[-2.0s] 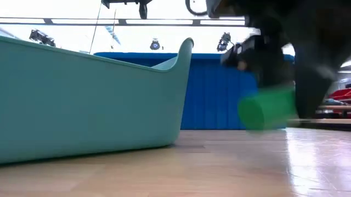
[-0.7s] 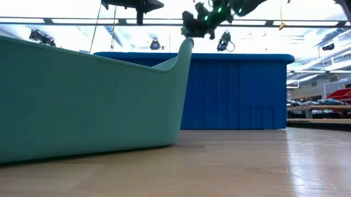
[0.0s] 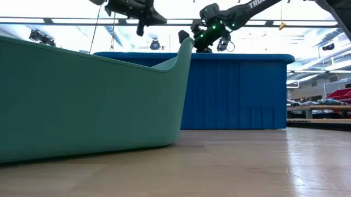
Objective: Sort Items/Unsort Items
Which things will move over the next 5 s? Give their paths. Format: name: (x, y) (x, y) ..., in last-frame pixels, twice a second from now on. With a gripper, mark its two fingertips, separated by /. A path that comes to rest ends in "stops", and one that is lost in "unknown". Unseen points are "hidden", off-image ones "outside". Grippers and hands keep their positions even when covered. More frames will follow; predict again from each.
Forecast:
teal plastic basket: (85, 101) (85, 101) (85, 101) (85, 101) (85, 101) (85, 101) (85, 101) (85, 101) (93, 100) (103, 101) (103, 101)
robot's left gripper: (167, 21)/(167, 21) (165, 21)/(165, 21) (145, 13)/(145, 13) (145, 9)/(145, 9) outside outside outside outside outside (67, 79)/(67, 79) (113, 21)/(113, 21)
robot's right gripper: (177, 53)/(188, 60) (200, 36)/(200, 37) (228, 13)/(228, 13) (233, 21)/(233, 21) (234, 18)/(234, 18) (236, 18)/(236, 18) (236, 18)/(236, 18) (236, 18)/(236, 18) (233, 14)/(233, 14) (213, 2)/(213, 2) (214, 56)/(214, 56)

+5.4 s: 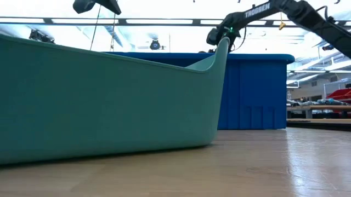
robot's right gripper: (210, 79)/(210, 79) (216, 92)/(220, 93) (216, 99)/(224, 101) (216, 112)/(228, 114) (221, 116)/(222, 117) (209, 89)/(209, 89) (209, 65)/(210, 65) (204, 96)/(211, 99) (204, 94)/(211, 97) (211, 94)/(219, 97) (214, 111)/(224, 113)

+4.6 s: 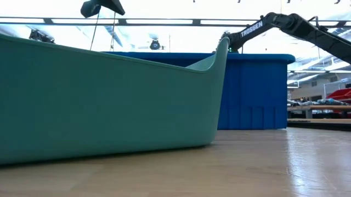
robot's left gripper: (125, 14)/(125, 14) (125, 14)/(125, 14) (124, 14)/(125, 14) (125, 14)/(125, 14) (125, 14)/(125, 14) (125, 13)/(125, 13) (128, 15)/(128, 15) (129, 23)/(129, 23) (124, 29)/(124, 29) (122, 30)/(122, 30) (122, 31)/(122, 31)
robot's right gripper: (211, 98)/(220, 101) (213, 112)/(223, 114) (214, 119)/(220, 121) (214, 105)/(215, 105) (206, 78)/(206, 78) (206, 76)/(209, 79) (199, 43)/(205, 51) (195, 61)/(204, 65) (192, 80)/(197, 81) (198, 78)/(198, 78) (199, 73)/(199, 73)

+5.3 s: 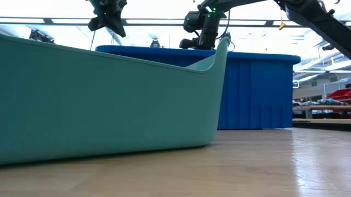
gray slotted divider panel: hidden hidden hidden hidden (208, 28) (205, 18) (196, 12) (187, 7) (201, 12) (229, 21) (248, 18)
robot's left gripper: (125, 36)/(125, 36) (128, 35)/(128, 35) (128, 35)/(128, 35) (128, 35)/(128, 34) (129, 33)/(129, 33) (130, 33)/(130, 33) (130, 33)/(130, 33) (131, 31)/(131, 31) (134, 26)/(134, 26) stops
robot's right gripper: (200, 71)/(200, 71) (200, 69)/(200, 69) (199, 68)/(199, 68) (203, 50)/(203, 50) (214, 18)/(214, 18) (212, 5)/(212, 5) outside outside outside outside outside

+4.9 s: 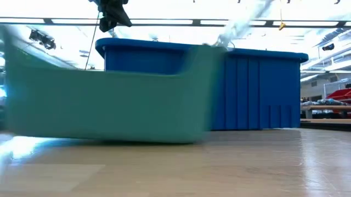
teal plastic basket: (110, 99) (84, 98) (74, 97) stops
gray slotted divider panel: (246, 18) (258, 21) (269, 37) (277, 61) (286, 85) (295, 96) (303, 119) (302, 150) stops
robot's left gripper: (131, 25)/(131, 25) (131, 25)/(131, 25) (131, 26)/(131, 26) (130, 25)/(130, 25) (129, 22)/(129, 22) (128, 23)/(128, 23) (128, 23)/(128, 23) (128, 23)/(128, 23) (128, 22)/(128, 22) (133, 24)/(133, 23) (145, 23)/(145, 23)
robot's right gripper: outside outside outside (327, 35)/(327, 35) (315, 56)/(315, 56) (308, 65)/(317, 67) (332, 53)/outside (270, 53)/(284, 63) (318, 136)/(318, 136) (255, 15)/(255, 15) (190, 24)/(190, 24)

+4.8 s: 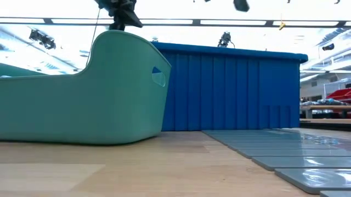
robot's left gripper: (142, 25)/(142, 25) (142, 23)/(142, 23) (139, 26)/(139, 26) (138, 27)/(139, 27) (137, 28)/(137, 28) (137, 28)/(137, 28) (138, 25)/(138, 25) (138, 27)/(138, 27) (138, 28)/(138, 28) (136, 31)/(136, 31) (128, 38)/(128, 38)
robot's right gripper: (205, 3)/(205, 3) (177, 54)/(180, 58) (175, 94)/(186, 98) (176, 112)/(189, 114) (179, 120)/(185, 121) (170, 94)/(176, 95) (152, 16)/(155, 25) outside (144, 25)/(154, 40) (164, 85)/(179, 93) (164, 96)/(178, 104)

